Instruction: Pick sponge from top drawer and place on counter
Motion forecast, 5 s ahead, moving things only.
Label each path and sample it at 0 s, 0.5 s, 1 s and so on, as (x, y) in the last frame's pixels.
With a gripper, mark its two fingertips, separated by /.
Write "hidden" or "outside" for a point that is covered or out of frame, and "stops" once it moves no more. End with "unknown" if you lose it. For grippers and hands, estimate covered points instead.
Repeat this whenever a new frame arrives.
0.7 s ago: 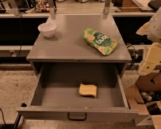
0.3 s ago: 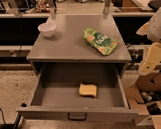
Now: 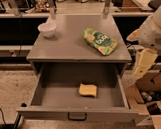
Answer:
robot gripper: (135, 77)/(127, 39) (121, 88)/(114, 50) (112, 90)/(107, 55) (106, 94)/(104, 61) (102, 95)/(102, 64) (99, 96)/(100, 65) (96, 97)/(97, 67) (94, 99)/(94, 80) (92, 98)/(92, 83) (90, 97)/(90, 82) (89, 96)/(90, 82)

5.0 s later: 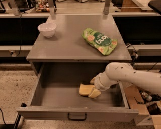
yellow sponge: (88, 90) (88, 90) (87, 87) (86, 81) (82, 72) (78, 64) (75, 59) (72, 54) (71, 52) stops
robot gripper: (89, 96)/(90, 82) (89, 96)/(90, 84) (89, 92)/(90, 81) (88, 86)/(88, 75) (85, 78)/(84, 65) (83, 70)/(80, 57) (79, 64)/(77, 53) (76, 59)/(74, 48) (74, 56)/(72, 46) stops

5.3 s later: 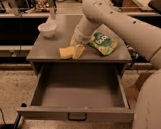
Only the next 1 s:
robot gripper: (74, 58)/(70, 45) (78, 58)/(69, 35) (80, 51)/(69, 28)

